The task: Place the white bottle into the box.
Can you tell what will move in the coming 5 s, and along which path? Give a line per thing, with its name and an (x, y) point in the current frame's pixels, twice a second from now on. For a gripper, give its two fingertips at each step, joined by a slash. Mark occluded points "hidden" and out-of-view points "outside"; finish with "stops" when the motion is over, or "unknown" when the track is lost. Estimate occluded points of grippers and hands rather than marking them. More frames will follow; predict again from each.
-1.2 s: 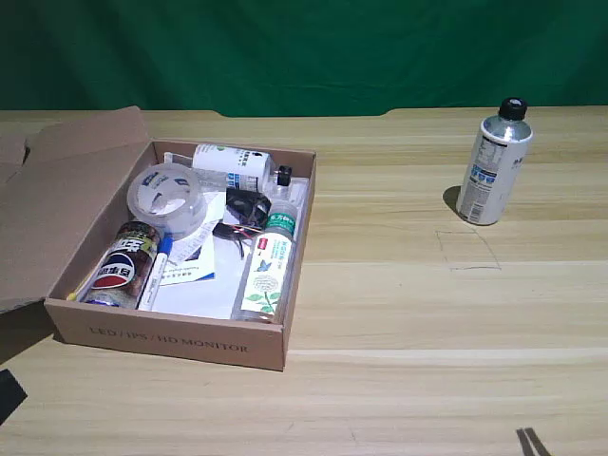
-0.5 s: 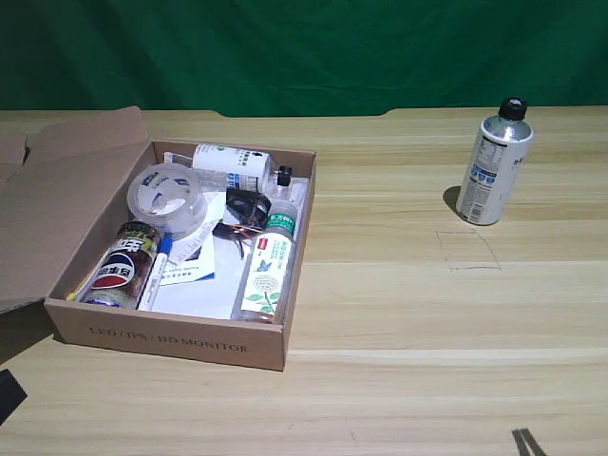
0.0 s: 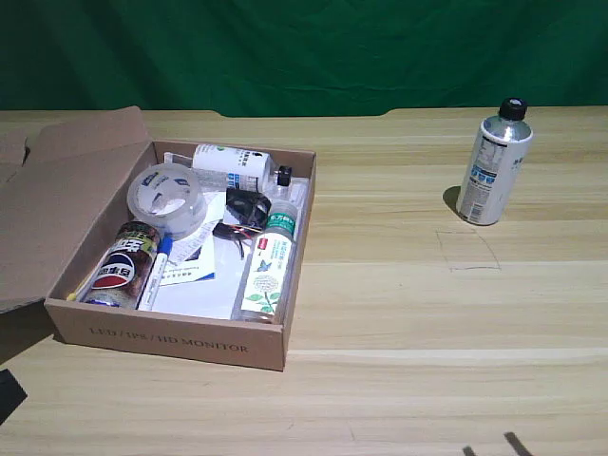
gripper: outside outside outside (551, 194)/outside (504, 156)/(571, 158) (476, 140)/(535, 144) (502, 137)/(558, 146) (483, 145)/(538, 151) (476, 146)/(528, 150) (470, 162)/(519, 165) (470, 167)/(514, 172)

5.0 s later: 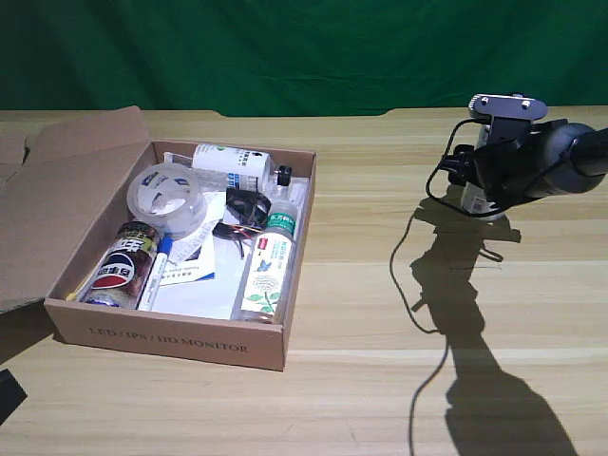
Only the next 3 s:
white bottle with black cap: (497, 162) (439, 129) (381, 97) (296, 147) (203, 223) (178, 243) (178, 244)
gripper: (470, 167)/(514, 172) (477, 167)/(517, 170) (396, 108)/(438, 102) (156, 177)/(198, 157) (151, 199)/(202, 180) (199, 20)/(237, 10) outside

